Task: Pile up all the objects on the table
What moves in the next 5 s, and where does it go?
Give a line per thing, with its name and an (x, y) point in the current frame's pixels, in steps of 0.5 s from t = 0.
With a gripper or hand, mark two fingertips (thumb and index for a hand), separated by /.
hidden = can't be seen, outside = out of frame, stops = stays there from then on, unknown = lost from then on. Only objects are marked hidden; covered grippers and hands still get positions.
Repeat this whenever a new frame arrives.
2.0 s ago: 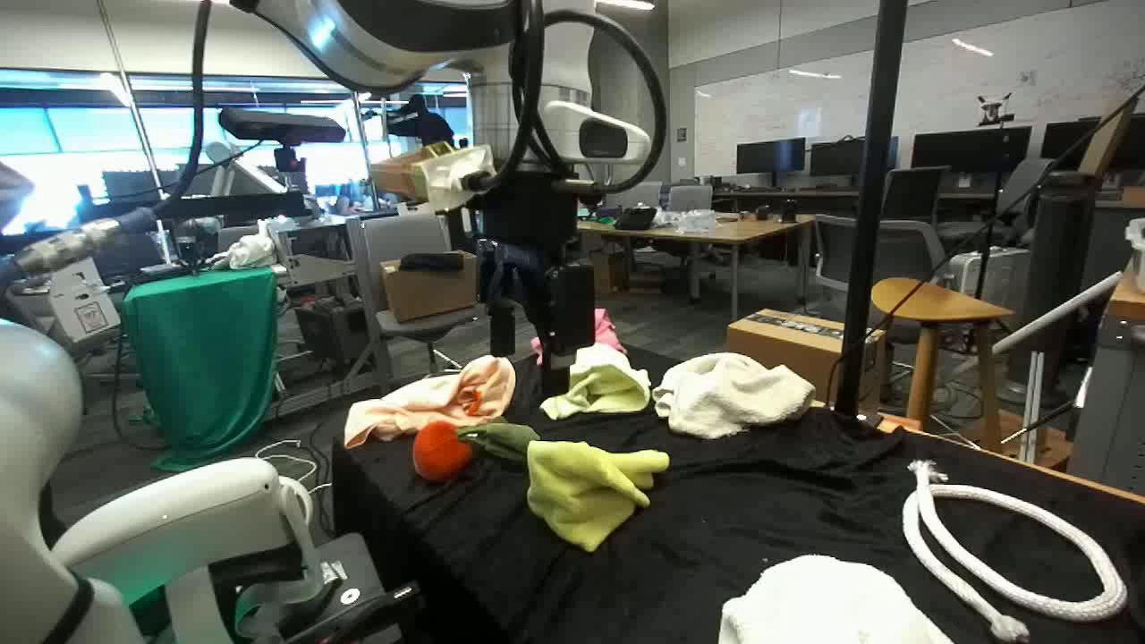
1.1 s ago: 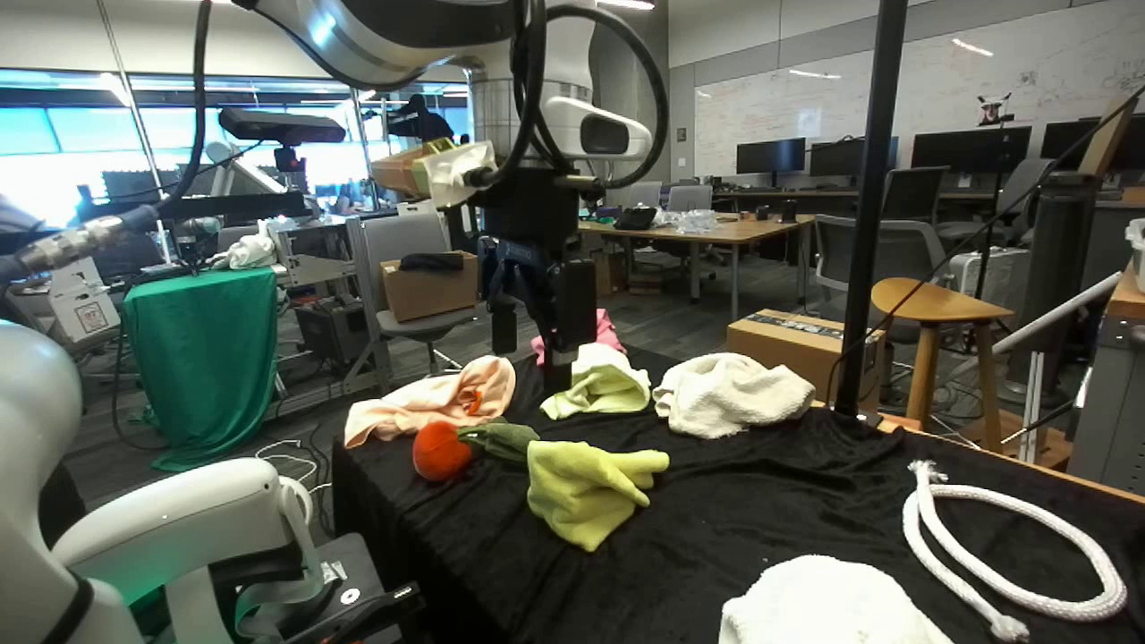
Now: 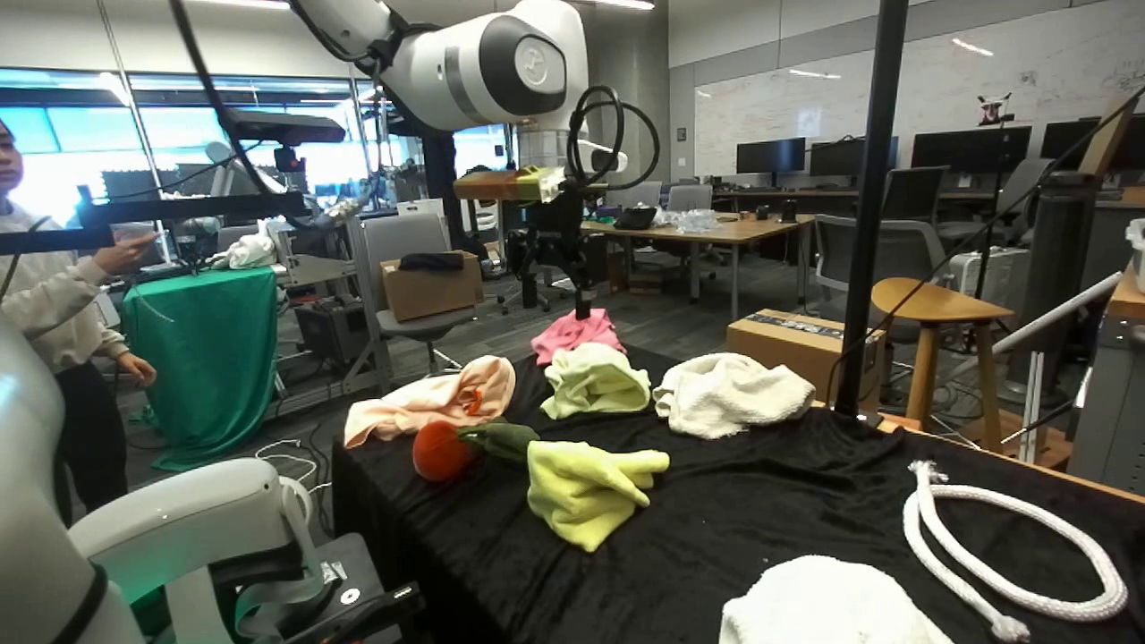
human hand on the left: (138, 249)/(154, 241) (171, 245)/(185, 249) (181, 249)/(196, 252) (190, 253)/(203, 255) (197, 258)/(209, 258) (206, 265)/(218, 266) (210, 274)/(219, 278) (219, 279)/(227, 282) (229, 279)/(238, 279) outside outside
human hand on the right: (140, 377)/(149, 386) (134, 379)/(143, 388) (127, 379)/(136, 388) (123, 378)/(131, 387) stops
gripper: (584, 318)/(534, 309) (596, 308)/(550, 303) (586, 315)/(542, 312) (571, 319)/(530, 319) (568, 320)/(528, 320) (573, 322)/(535, 321) (573, 324)/(539, 320) (585, 329)/(553, 325) (587, 347)/(554, 348) (584, 343)/(567, 344) (577, 344)/(573, 345)

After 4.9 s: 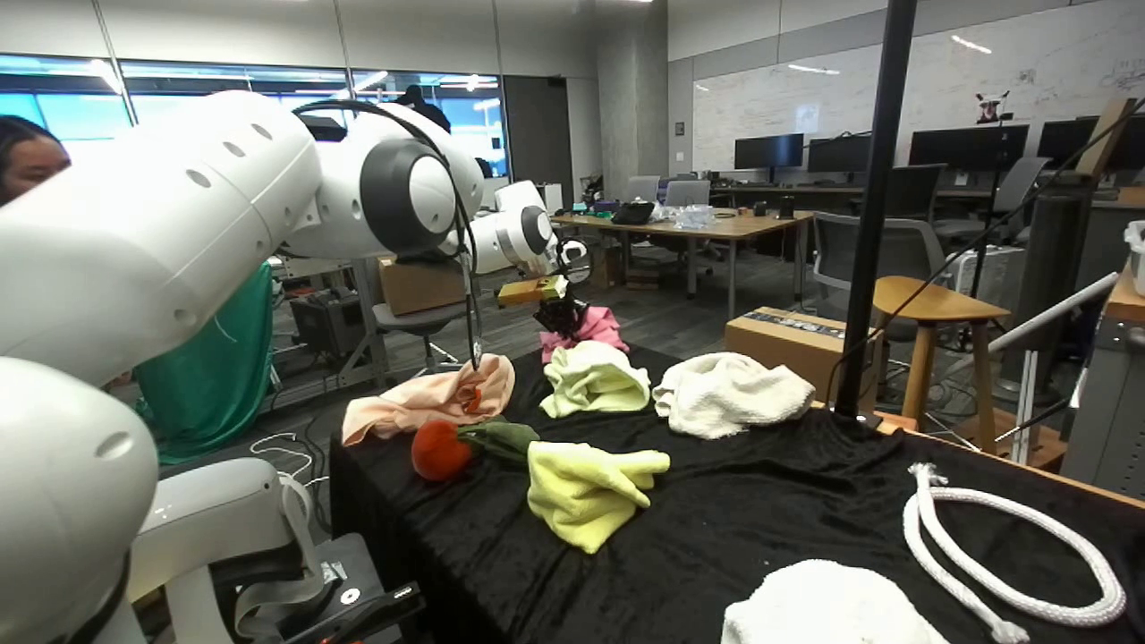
pink cloth: (583, 334) (583, 324) (583, 308) (612, 284) (640, 260) (670, 271) (729, 310) (828, 344) (915, 423) (939, 502) (936, 506)
human hand on the right: (116, 377)/(123, 385) (123, 375)/(131, 382) (129, 374)/(138, 383) (126, 379)/(135, 389) (123, 384)/(133, 395) (121, 385)/(131, 396) (121, 387)/(132, 398) (119, 390)/(130, 401) (115, 391)/(126, 402) (113, 396)/(124, 408) (119, 399)/(130, 411)
gripper: (577, 344)/(573, 344) (577, 337)/(573, 338) (576, 300)/(572, 301) (591, 256)/(587, 257) (626, 230)/(622, 232) (662, 250)/(656, 252) (715, 291)/(708, 293) (809, 328)/(801, 329) (902, 335)/(893, 335) (942, 349)/(897, 347) (881, 411)/(822, 396)

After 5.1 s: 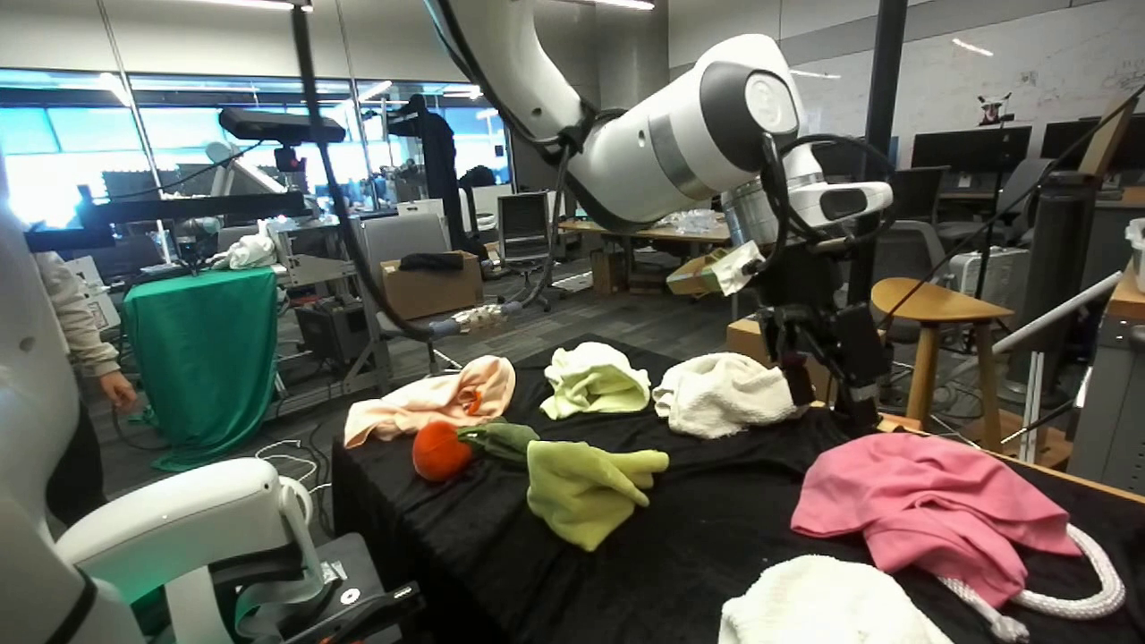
white towel: (830, 615) (830, 615) (830, 615) (830, 615) (830, 615) (830, 615) (832, 618) (839, 622) (857, 614) (910, 559) (940, 466)
gripper: (869, 422)/(810, 403) (802, 508)/(744, 466) (781, 578)/(719, 517) (775, 621)/(713, 548) outside/(746, 581) outside/(785, 593) outside/(811, 607) outside/(833, 642) (863, 642)/(850, 628) (911, 539)/(897, 528) (928, 400)/(915, 394)

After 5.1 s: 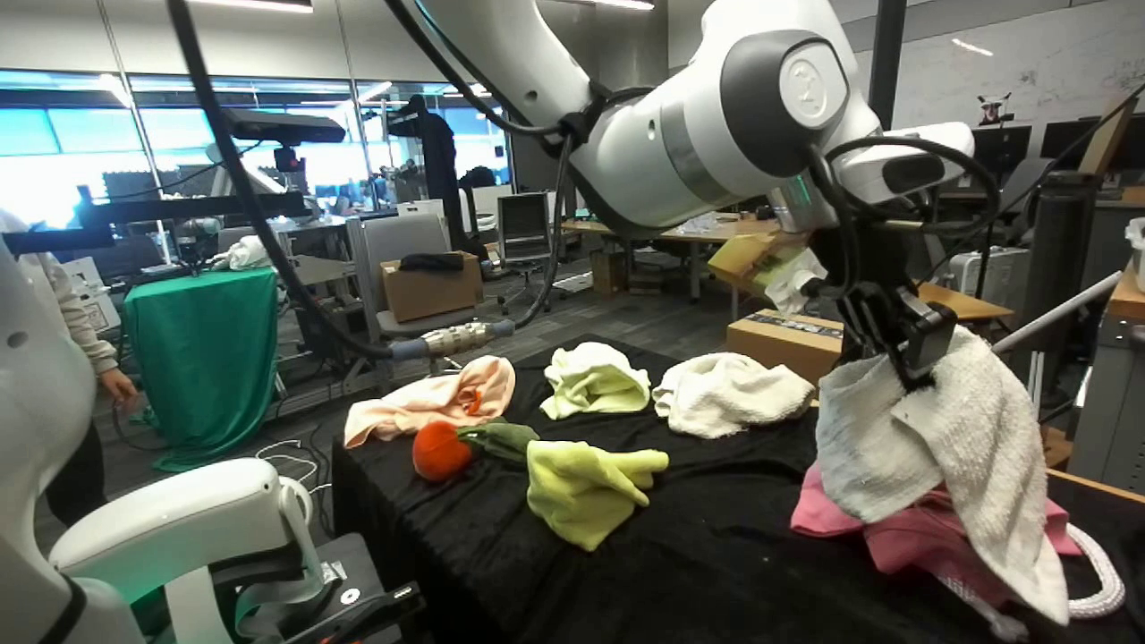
white towel: (941, 453) (891, 504) stops
human hand on the left: outside outside outside (52, 274)/(75, 273) (104, 281)/(131, 283) (120, 289)/(147, 293) (123, 289)/(149, 293) stops
human hand on the right: (120, 397)/(131, 410) (120, 397)/(131, 410) (122, 401)/(132, 413) (127, 397)/(138, 409) (132, 392)/(143, 402) (136, 390)/(146, 401) (139, 388)/(150, 399) stops
gripper: (924, 392)/(912, 386) (909, 397)/(866, 377) (837, 409)/(781, 387) (695, 401)/(648, 386) (602, 385)/(553, 375) (572, 390)/(525, 374) (546, 395)/(503, 373) (538, 381)/(500, 355) (536, 373)/(501, 343) (528, 384)/(494, 353) (516, 397)/(483, 366)

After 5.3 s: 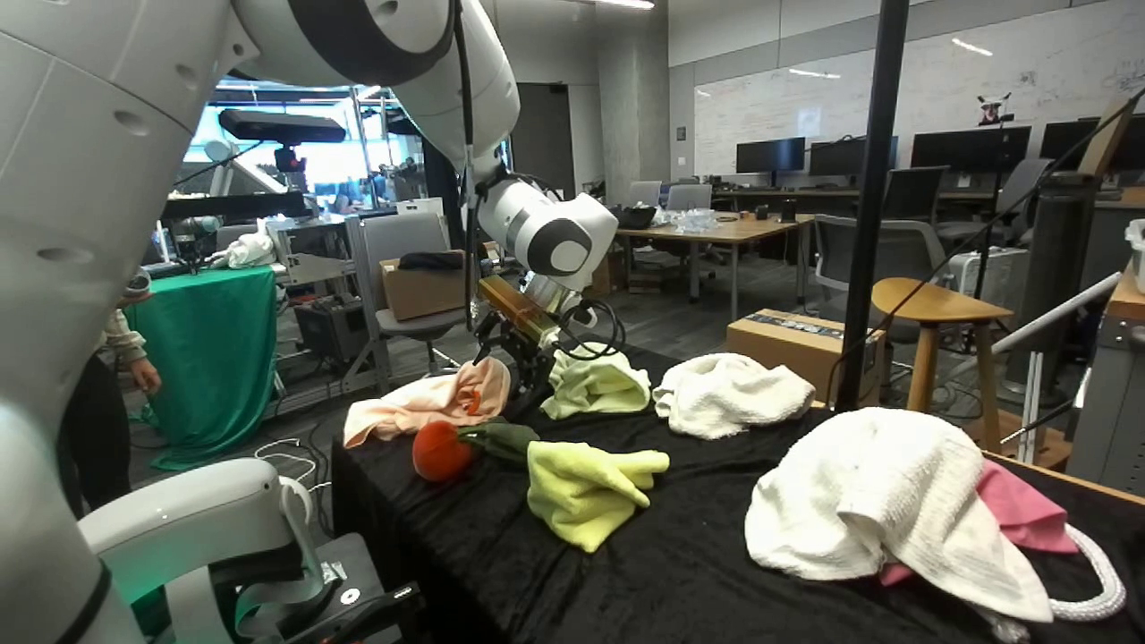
peach cloth: (435, 401) (433, 402) (431, 402) (428, 404) (421, 404) (420, 404) (447, 385) (526, 375) (613, 366) (699, 357) (822, 322)
human hand on the right: (143, 385)/(154, 394) (143, 383)/(153, 392) (143, 381)/(152, 390) (143, 381)/(152, 390) (143, 383)/(154, 392) (148, 386)/(159, 397) (150, 390)/(161, 402) (140, 396)/(151, 408) (129, 404)/(139, 415) (117, 411)/(128, 422) (113, 413)/(124, 425)
gripper: (512, 399)/(478, 368) (499, 395)/(468, 364) (494, 394)/(465, 363) (487, 400)/(458, 368) (476, 400)/(458, 379) (478, 388)/(475, 384) (510, 347)/(508, 344) (564, 308)/(560, 304) (637, 278)/(632, 275) (732, 250)/(725, 247) (851, 185)/(843, 183)

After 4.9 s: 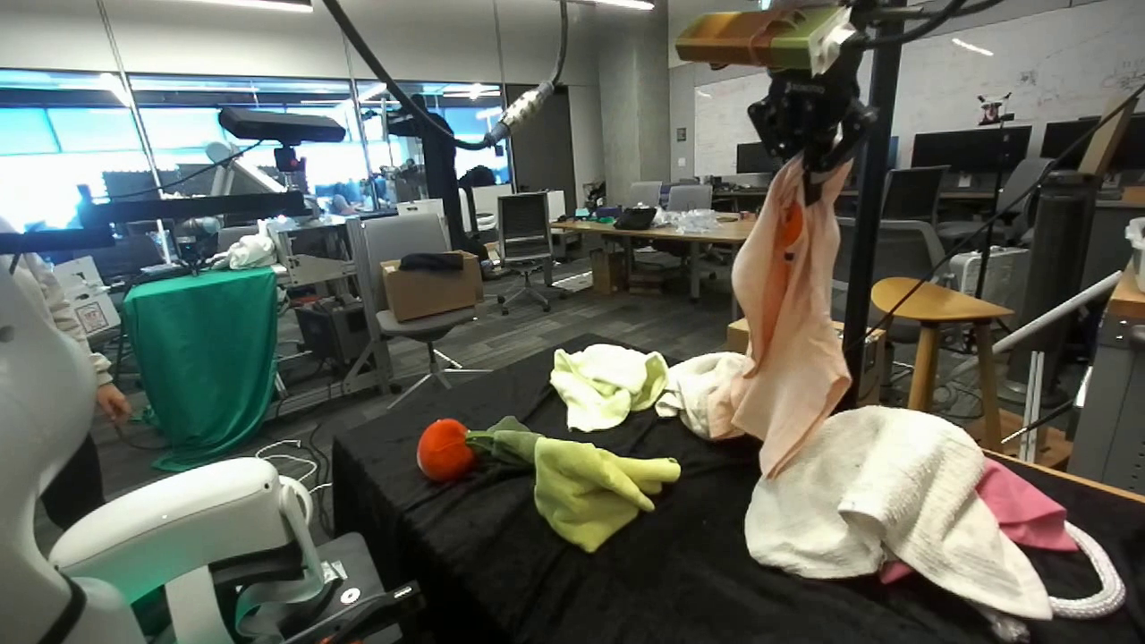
peach cloth: (787, 333) (909, 298) (905, 349) (896, 418) (892, 458) (893, 461) (907, 478) (925, 503) stops
human hand on the left: outside outside outside outside outside outside outside (36, 265)/(65, 265) (41, 268)/(70, 274) (42, 279)/(72, 288) (39, 292)/(66, 301)
human hand on the right: (113, 413)/(123, 426) (115, 411)/(126, 424) (120, 411)/(132, 422) (121, 408)/(134, 421) (120, 408)/(133, 420) (121, 409)/(135, 422) (128, 405)/(141, 418) (138, 399)/(149, 411) (143, 399)/(153, 411) stops
gripper: (816, 201)/(808, 199) (950, 160)/(939, 159) (935, 256)/(924, 255) (929, 380)/(918, 377) (913, 472)/(904, 467) (919, 450)/(866, 425) (840, 339)/(773, 326) (673, 351)/(623, 341) (552, 377)/(511, 358) (494, 396)/(461, 369) (477, 431)/(448, 402)

